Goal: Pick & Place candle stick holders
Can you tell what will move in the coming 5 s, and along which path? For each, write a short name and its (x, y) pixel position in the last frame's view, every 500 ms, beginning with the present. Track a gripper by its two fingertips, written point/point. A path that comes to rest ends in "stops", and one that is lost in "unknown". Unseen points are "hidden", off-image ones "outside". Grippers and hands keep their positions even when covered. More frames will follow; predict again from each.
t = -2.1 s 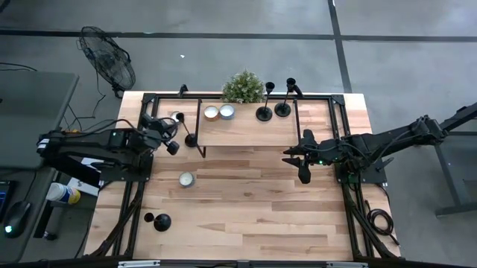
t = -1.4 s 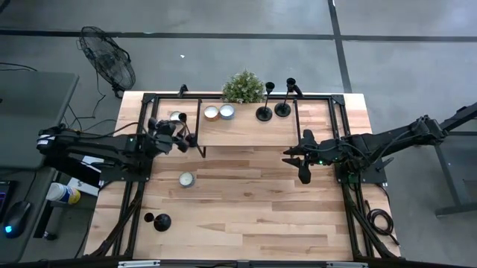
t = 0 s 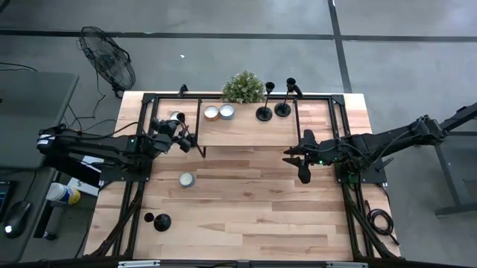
black candlestick holder: (188, 131) (188, 131) (188, 131) (186, 129) (178, 120) (181, 114) (213, 126) (237, 132) (244, 132) stops
robot's left gripper: (182, 120)/(189, 125) (185, 120)/(191, 124) (188, 121)/(188, 121) (188, 120)/(188, 120) (176, 109)/(177, 109) (181, 105)/(182, 105) (216, 119)/(216, 120) (243, 126)/(243, 127) (248, 123)/(249, 124) stops
robot's right gripper: (282, 159)/(283, 153) (282, 159)/(283, 153) (282, 159)/(283, 154) (282, 160)/(283, 154) (282, 160)/(283, 154) (282, 160)/(283, 154) (277, 153)/(278, 147) (262, 150)/(265, 140) (241, 134)/(248, 123) (238, 132)/(243, 124) (239, 131)/(242, 127)

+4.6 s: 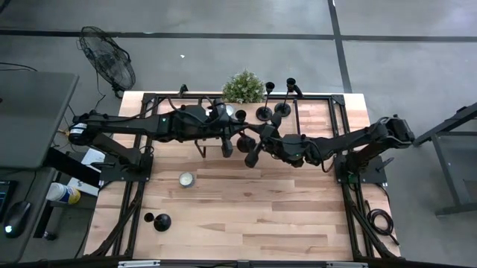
black candlestick holder: (244, 132) (243, 133) (243, 133) (243, 133) (271, 128) (284, 120) (290, 113) stops
robot's left gripper: (248, 124)/(248, 124) (247, 123)/(248, 124) (247, 123)/(247, 124) (247, 122)/(248, 125) (227, 118)/(228, 121) (216, 115)/(217, 118) stops
robot's right gripper: (238, 131)/(243, 125) (240, 130)/(241, 127) (240, 129)/(240, 129) (241, 129)/(241, 129) (269, 121)/(269, 121) (289, 112)/(289, 112) (292, 108)/(292, 108) (290, 111)/(290, 111) (289, 108)/(289, 108) stops

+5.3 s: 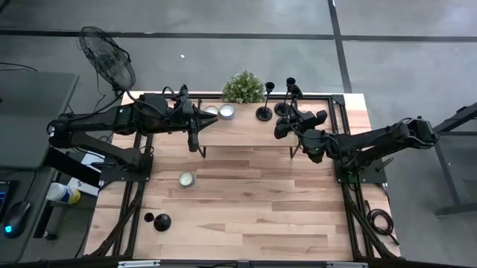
robot's left gripper: (216, 115)/(217, 118) (216, 115)/(217, 118) (216, 115)/(217, 118) (211, 116)/(211, 119) (195, 128)/(196, 130) (178, 149)/(179, 151) (159, 175)/(160, 177) (150, 200)/(152, 203) (143, 211)/(147, 220) stops
robot's right gripper: (288, 106)/(288, 106) (285, 108)/(288, 107) (288, 106)/(293, 104) (292, 113)/(298, 110) (292, 124)/(297, 120) (286, 139)/(290, 133) (284, 145)/(287, 139) (283, 149)/(286, 143) (282, 152)/(284, 146) stops

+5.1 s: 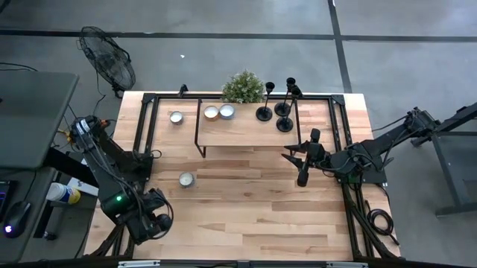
black candlestick holder: (158, 221) (158, 221) (157, 217) (179, 207) (201, 192) (217, 179) (228, 171) (230, 173) stops
robot's left gripper: (147, 212)/(151, 219) (149, 216)/(149, 217) (150, 218)/(150, 218) (172, 211)/(172, 211) (197, 187)/(197, 187) (211, 172)/(211, 172) (216, 168)/(216, 168) (218, 169)/(218, 169) (218, 169)/(218, 169) (218, 170)/(218, 170) (218, 166)/(219, 171)
robot's right gripper: (281, 155)/(284, 148) (281, 155)/(283, 148) (281, 159)/(282, 152) (279, 169)/(279, 162) (261, 180)/(260, 168) (235, 178)/(238, 165) (220, 179)/(224, 166) (219, 177)/(223, 166) (220, 175)/(222, 170) (221, 173)/(221, 173) (226, 169)/(226, 169)

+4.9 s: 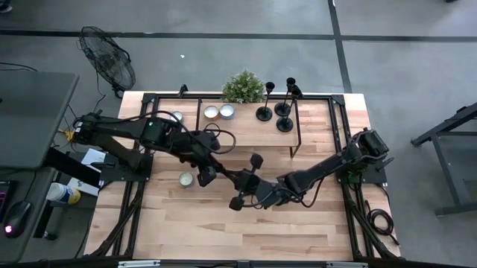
black candlestick holder: (232, 175) (239, 176) (251, 166) (255, 152) (257, 138) (259, 124) (261, 119) stops
robot's left gripper: (218, 167)/(220, 171) (209, 164)/(209, 171) (192, 145)/(191, 153) (188, 138)/(188, 145) stops
robot's right gripper: (224, 171)/(224, 170) (232, 165)/(232, 165) (252, 158)/(252, 158) (251, 132)/(251, 132) (255, 121)/(255, 120) (258, 115)/(258, 115) (259, 111)/(260, 111) (261, 106)/(261, 106) (261, 107)/(262, 106) (259, 107)/(264, 106) (257, 111)/(263, 110)

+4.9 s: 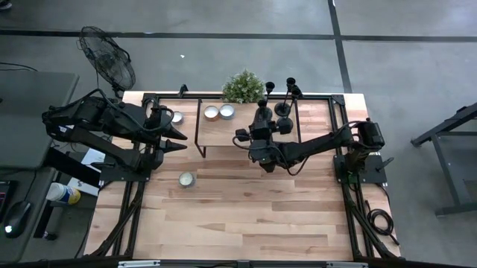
robot's right gripper: (257, 110)/(263, 109) (257, 111)/(263, 110) (256, 113)/(262, 112) (257, 114)/(263, 113) (254, 115)/(260, 114) (255, 117)/(263, 114) (254, 117)/(266, 113) (258, 124)/(268, 120) (257, 145)/(265, 138) (285, 170)/(288, 163) (293, 169)/(294, 164)

